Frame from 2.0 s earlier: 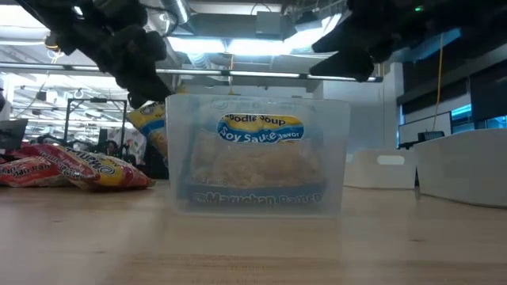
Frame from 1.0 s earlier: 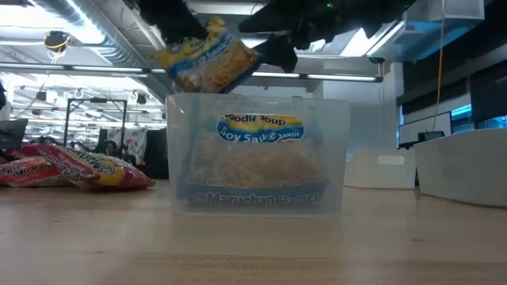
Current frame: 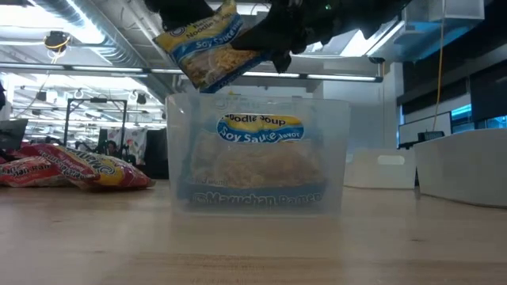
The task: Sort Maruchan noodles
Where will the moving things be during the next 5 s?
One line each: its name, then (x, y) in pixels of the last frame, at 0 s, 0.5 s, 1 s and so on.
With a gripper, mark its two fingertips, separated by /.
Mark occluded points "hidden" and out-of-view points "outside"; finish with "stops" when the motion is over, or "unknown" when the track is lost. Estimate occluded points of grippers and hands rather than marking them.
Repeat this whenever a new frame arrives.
blue and yellow soy sauce ramen packet: (212, 48) (212, 49) (212, 49) (212, 46) (212, 31) (212, 16) (220, 4) (265, 24) (247, 67) (239, 92) (230, 116)
clear plastic bin: (257, 155) (257, 155) (257, 155) (257, 155) (257, 155) (257, 155) (257, 155) (257, 155) (250, 154) (238, 155) (225, 156)
robot's left gripper: (214, 26)/(212, 15) (205, 41)/(200, 11) (207, 56)/(203, 29) (203, 58)/(202, 35) (207, 54)/(205, 37) (205, 45)/(201, 30) (223, 7)/outside (242, 41)/(239, 20) (225, 91)/(225, 76) (197, 154)/(193, 145) (210, 137)/(204, 122)
robot's right gripper: (232, 40)/(232, 43) (231, 44)/(232, 46) (230, 42)/(230, 44) (229, 36)/(230, 38) (225, 24)/(226, 27) outside/(271, 16) outside/(334, 29) outside outside outside outside

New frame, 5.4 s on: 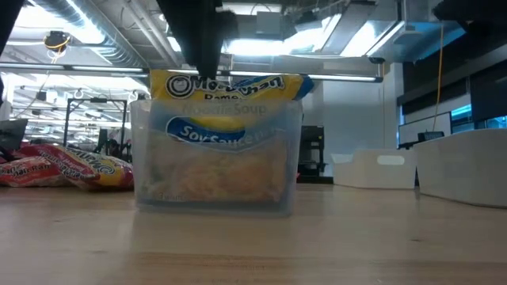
orange and yellow ramen packet: hidden hidden hidden hidden (271, 177) (279, 176) (284, 175) (284, 173) (287, 168) (292, 162) (293, 161)
robot's left gripper: (209, 82)/(196, 67) (228, 63)/(219, 51) (207, 88)/(206, 79) (201, 90)/(200, 81) (199, 87)/(195, 76) (200, 87)/(197, 75) (206, 91)/(210, 80) (230, 130)/(238, 123) (254, 151)/(262, 146) (268, 154)/(276, 149) (268, 154)/(274, 150)
robot's right gripper: outside (335, 63)/(335, 68) (293, 100)/(299, 105) (272, 116)/(286, 126) (261, 160)/(281, 169) (298, 180)/(310, 178) (292, 178)/(302, 174) (291, 177)/(300, 173) (288, 176)/(297, 172) (286, 175)/(294, 171) (290, 176)/(291, 172)

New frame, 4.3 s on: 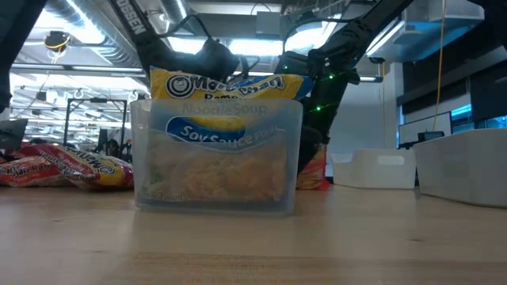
orange and yellow ramen packet: (292, 163) (292, 162) (294, 160) (305, 131) (381, 84) (441, 66) (465, 97) (462, 121) (451, 132) (442, 151) (435, 159)
white plastic bin: (474, 168) (474, 168) (474, 168) (474, 168) (474, 168) (474, 168) (472, 168) (467, 168) (462, 167) stops
robot's left gripper: (267, 156)/(275, 150) (269, 154)/(276, 150) (259, 145)/(265, 141) (222, 129)/(225, 124) (214, 126)/(214, 117) (215, 123)/(214, 114) (218, 120)/(216, 110) (220, 117)/(219, 107) stops
robot's right gripper: (287, 175)/(296, 171) (290, 176)/(292, 172) (291, 174)/(291, 171) (302, 136)/(302, 136) (367, 83)/(366, 87) (437, 57)/(435, 64) (470, 114)/(466, 116) (461, 135)/(458, 136) (448, 135)/(444, 136) (448, 167)/(441, 164) (434, 171)/(432, 169)

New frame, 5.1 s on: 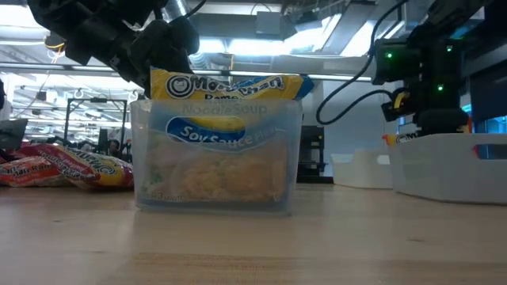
orange ramen packet: (33, 172) (33, 172) (33, 172) (33, 172) (33, 172) (33, 172) (36, 171) (40, 171) (44, 170) hidden hidden
dark red and yellow ramen packet: (89, 168) (89, 168) (89, 168) (89, 168) (89, 168) (89, 168) (89, 168) (90, 168) (90, 168) (96, 169) (102, 171)
robot's left gripper: (221, 115)/(220, 105) (220, 115)/(219, 104) (220, 115)/(219, 104) (220, 115)/(219, 104) (222, 111)/(220, 100) (231, 92)/(230, 79) (177, 77)/(179, 66) (70, 128)/(82, 129) (60, 164)/(72, 166) (98, 171)/(112, 172) (152, 163)/(165, 160)
robot's right gripper: (431, 171)/(430, 168) (436, 168)/(436, 163) (428, 150)/(425, 143) (422, 130)/(420, 126) (431, 116)/(429, 119) (352, 75)/(352, 84) (331, 102)/(330, 103) (356, 151)/(348, 144) (361, 160)/(353, 151) stops

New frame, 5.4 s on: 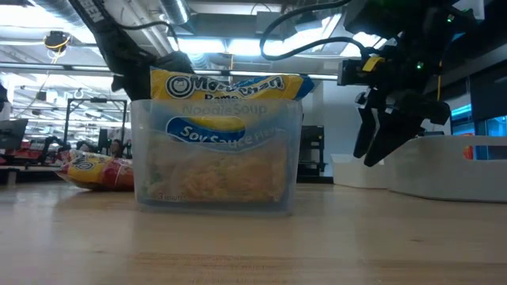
dark red and yellow ramen packet: (108, 172) (108, 172) (108, 172) (108, 172) (111, 169) (116, 163) (108, 169) (103, 172) stops
robot's left gripper: (183, 173)/(195, 169) (232, 142)/(239, 130) (179, 132)/(187, 127) (181, 150)/(188, 147) (174, 176)/(181, 176) (181, 182)/(187, 183) (190, 161)/(198, 159) (192, 180)/(198, 180) stops
robot's right gripper: (362, 161)/(355, 153) (349, 154)/(345, 145) (294, 129)/(302, 133) (258, 130)/(267, 146) (246, 125)/(257, 141) (244, 146)/(259, 167) (247, 156)/(263, 176) (240, 153)/(255, 175) (234, 137)/(246, 164) (222, 147)/(239, 169) (216, 153)/(229, 171)

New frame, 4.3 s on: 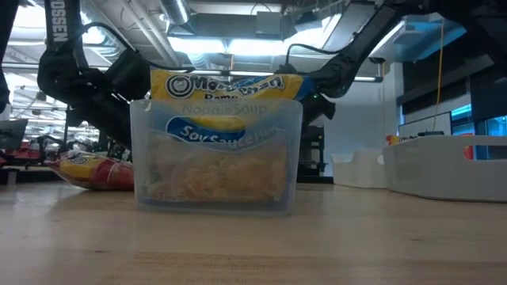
orange ramen packet: hidden hidden hidden hidden hidden (366, 79) (442, 97) (441, 140) (436, 157) (438, 158) (440, 159)
robot's left gripper: (192, 180)/(197, 181) (192, 179)/(198, 180) (193, 176)/(200, 175) (181, 162)/(187, 158) (178, 160)/(183, 156) stops
robot's right gripper: (229, 142)/(244, 167) (213, 148)/(230, 172) (220, 159)/(225, 165) (228, 139)/(230, 142) (274, 96)/(275, 98) (372, 55)/(371, 59) (456, 93)/(451, 94) (447, 134)/(440, 132) (437, 148)/(433, 146) (441, 152)/(431, 147) (439, 140)/(427, 137)

